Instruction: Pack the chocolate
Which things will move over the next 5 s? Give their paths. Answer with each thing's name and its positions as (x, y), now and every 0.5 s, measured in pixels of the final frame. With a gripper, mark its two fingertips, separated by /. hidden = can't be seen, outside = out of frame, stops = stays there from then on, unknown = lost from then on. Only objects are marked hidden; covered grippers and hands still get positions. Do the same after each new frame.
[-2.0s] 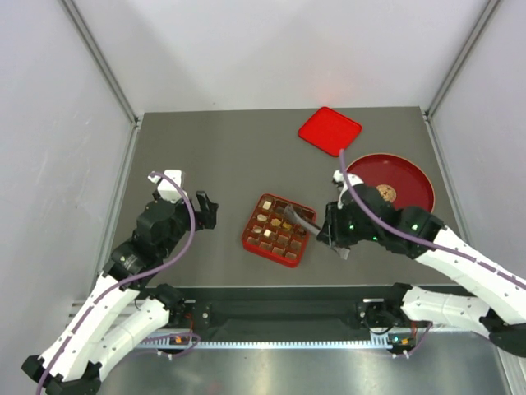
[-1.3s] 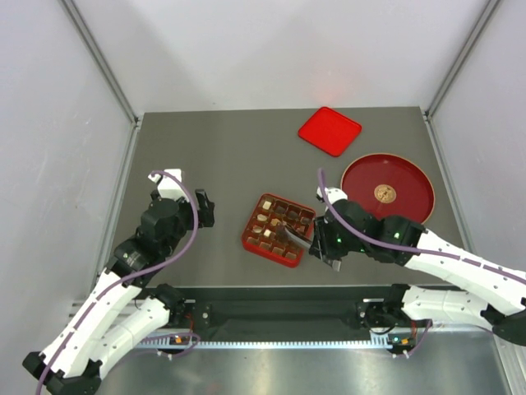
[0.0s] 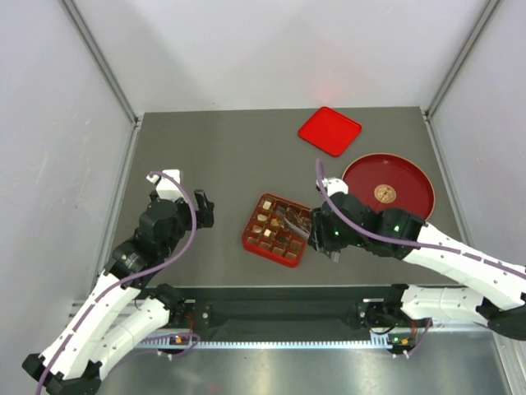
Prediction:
metal tongs: (310, 235) (283, 169) (272, 138) (273, 139) (268, 152) stops
robot's left gripper: (184, 204)/(212, 203) (186, 203)/(212, 202) (181, 204)/(207, 203) (181, 210)/(207, 209) (176, 209)/(202, 207) stops
robot's right gripper: (310, 241)/(319, 239) (284, 177)/(294, 176) (271, 146)/(280, 145) (266, 147)/(276, 146) (263, 161)/(275, 159) (259, 161)/(274, 160) (259, 147)/(281, 146) (321, 123)/(329, 125) (338, 143)/(344, 146) (338, 153)/(344, 156) (340, 152)/(340, 152)

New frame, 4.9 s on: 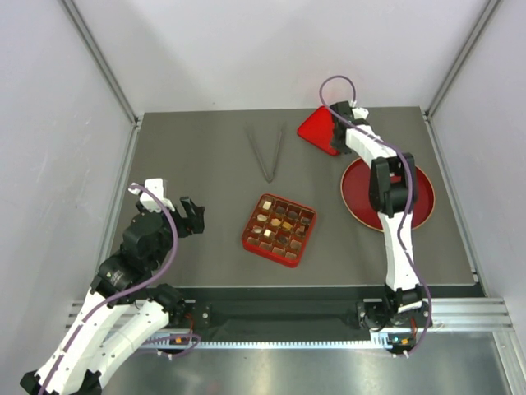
red square lid: (328, 130) (316, 130) (327, 120) (299, 167) (286, 197) (279, 196) (267, 181) (265, 185) (264, 194) (262, 195) (269, 191)
robot's left gripper: (175, 208)/(202, 206) (180, 199)/(205, 196) (197, 193)/(220, 189) (227, 182)/(249, 181) (247, 196)/(262, 193) (255, 195)/(256, 194) (234, 171)/(235, 170) (237, 181)/(238, 180) (234, 193)/(235, 193) (232, 195)/(234, 194) (218, 168)/(233, 160)
robot's right gripper: (339, 151)/(341, 151) (338, 142)/(338, 142) (358, 135)/(358, 135) (331, 195)/(331, 195) (323, 206)/(323, 206) (319, 202)/(333, 200) (281, 229)/(297, 210) (269, 234)/(276, 221) (264, 227)/(265, 221) (262, 224)/(262, 223) (266, 218)/(266, 217)

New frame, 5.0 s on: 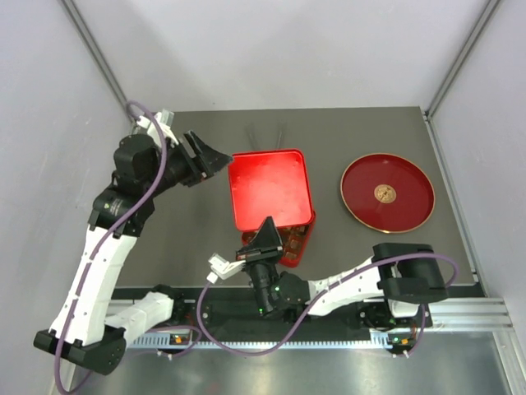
red square lid: (270, 190) (284, 177) (324, 146) (290, 190) (279, 205) (279, 209) (279, 215) (279, 221) stops
robot's left gripper: (215, 165)/(231, 157) (195, 158)/(216, 150) (214, 171)/(232, 168) (239, 171)/(251, 173) (245, 187)/(256, 187) (251, 195)/(255, 195) (253, 199)/(256, 198) (252, 208)/(256, 207) (251, 211)/(255, 209) stops
robot's right gripper: (267, 218)/(267, 217) (276, 202)/(278, 200) (326, 163)/(327, 162) (303, 197)/(304, 197) (300, 204)/(301, 203) (302, 205)/(302, 204) (301, 214)/(303, 214) (300, 223)/(303, 225) (299, 226)/(302, 228) (299, 225)/(302, 227) (300, 222)/(303, 223)

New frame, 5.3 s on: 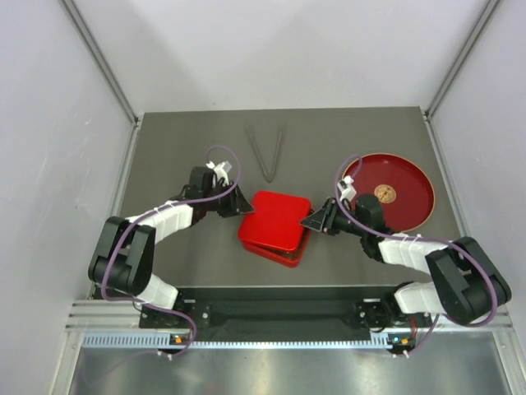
robot's left gripper: (247, 211)/(254, 209) (249, 212)/(256, 210) (249, 210)/(256, 208) (252, 207)/(259, 206) (262, 206)/(268, 206) (255, 201)/(264, 201) (253, 201)/(260, 201) (255, 204)/(262, 204) (255, 207)/(264, 207) (260, 210)/(265, 210) (268, 215)/(273, 214)
robot's right gripper: (301, 221)/(305, 222) (306, 218)/(309, 219) (314, 225)/(318, 226) (322, 222)/(329, 224) (316, 221)/(323, 224) (310, 228)/(318, 232) (308, 228)/(317, 233) (303, 228)/(312, 232) (305, 225)/(314, 229) (307, 228)/(314, 232) (308, 229)/(311, 231)

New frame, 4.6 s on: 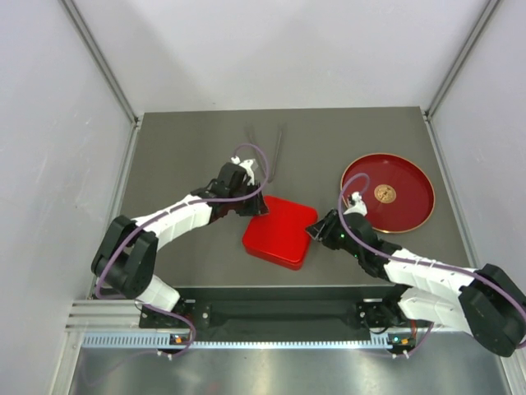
robot's left gripper: (263, 212)/(268, 211) (269, 215)/(273, 214) (259, 205)/(269, 205) (254, 218)/(261, 217) (257, 218)/(262, 217) (257, 219)/(263, 218) (253, 216)/(259, 215) (251, 217)/(260, 216) (246, 225)/(257, 223) (242, 213)/(258, 212) (231, 234)/(246, 232)

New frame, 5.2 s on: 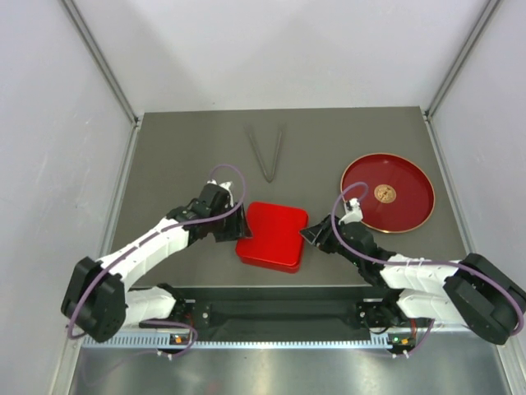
robot's left gripper: (237, 238)/(251, 235) (244, 225)/(257, 223) (237, 227)/(250, 225) (237, 227)/(250, 225) (235, 229)/(248, 228) (233, 231)/(245, 229) (231, 233)/(243, 231) (230, 238)/(241, 236) (231, 239)/(242, 237) (240, 200)/(251, 198) (251, 210)/(256, 209)
robot's right gripper: (301, 232)/(307, 235) (300, 234)/(307, 237) (300, 234)/(307, 237) (298, 234)/(303, 236) (295, 235)/(301, 237) (296, 237)/(303, 238) (294, 237)/(298, 237) (293, 238)/(298, 238) (292, 237)/(298, 237) (300, 228)/(306, 229) (276, 233)/(277, 233)

